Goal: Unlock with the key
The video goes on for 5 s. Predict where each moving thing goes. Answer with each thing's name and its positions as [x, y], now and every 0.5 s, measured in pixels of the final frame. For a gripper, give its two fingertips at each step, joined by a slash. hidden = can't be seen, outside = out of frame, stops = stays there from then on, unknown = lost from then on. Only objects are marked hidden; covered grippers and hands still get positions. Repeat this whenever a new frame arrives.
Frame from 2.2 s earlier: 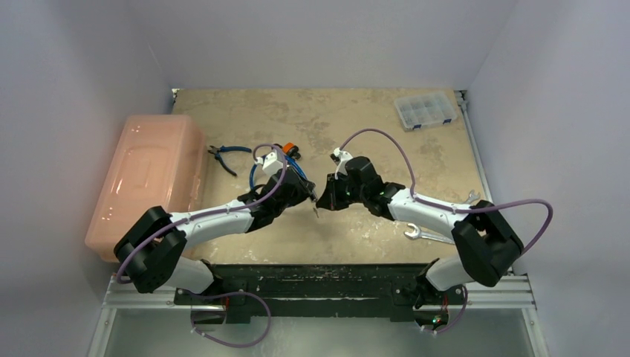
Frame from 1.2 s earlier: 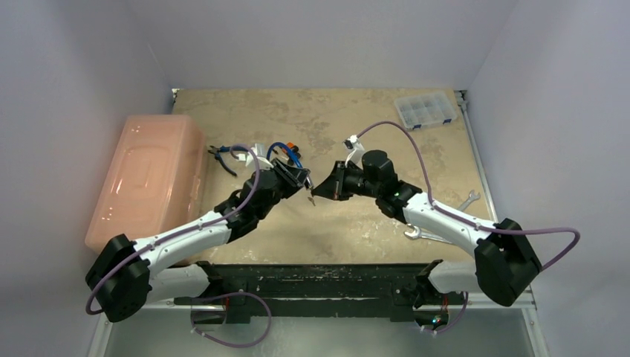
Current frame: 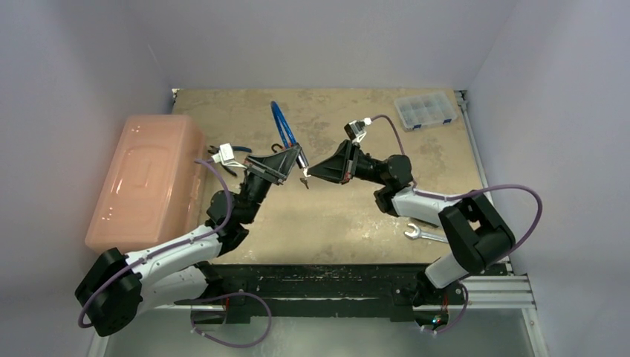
blue cable lock: [288, 137] [289, 124] [299, 124] [295, 139] [291, 156] [293, 164] [293, 163] [292, 163] [292, 167] [294, 173] [297, 178]
small silver keys on a ring: [305, 179] [305, 171] [310, 176] [313, 185] [313, 190] [315, 199] [316, 199] [318, 199] [320, 200] [321, 198] [323, 194]
robot's left gripper: [299, 148]/[300, 147] [299, 138]/[299, 139] [308, 141]/[308, 143] [307, 152]/[310, 151] [305, 170]/[309, 167] [308, 174]/[311, 171] [308, 174]/[312, 171] [307, 174]/[310, 171] [292, 183]/[309, 170] [278, 191]/[294, 175] [288, 208]/[298, 194]
robot's right gripper: [309, 168]/[308, 168] [307, 158]/[307, 158] [317, 166]/[316, 166] [332, 156]/[336, 156] [324, 186]/[342, 181] [311, 193]/[329, 189] [307, 187]/[322, 184] [308, 185]/[313, 185] stops

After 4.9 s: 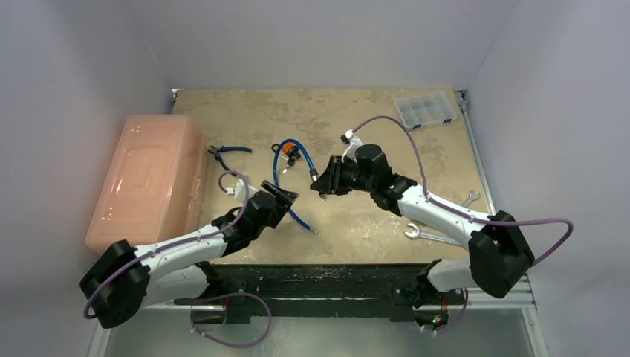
blue cable lock: [296, 178] [298, 178] [309, 182] [305, 189] [300, 194] [298, 194] [298, 191] stops
small silver keys on a ring: [323, 194] [328, 191] [346, 194] [353, 204] [357, 218] [356, 220] [352, 211] [356, 207] [366, 205] stops
robot's left gripper: [285, 208]/[295, 194] [292, 204]/[306, 193] [293, 209]/[311, 203] [269, 208]/[289, 201] [261, 194]/[280, 188] [263, 166]/[289, 164] [236, 171]/[265, 175] [235, 172]/[264, 177] [235, 172]/[264, 177] [230, 171]/[263, 175] [215, 168]/[249, 169]
robot's right gripper: [312, 186]/[317, 185] [318, 183]/[323, 182] [336, 182]/[342, 182] [345, 193]/[351, 194] [350, 213]/[355, 214] [348, 213]/[353, 214] [344, 206]/[351, 207] [337, 196]/[357, 198] [354, 172]/[382, 173] [381, 165]/[410, 170] [398, 151]/[426, 153]

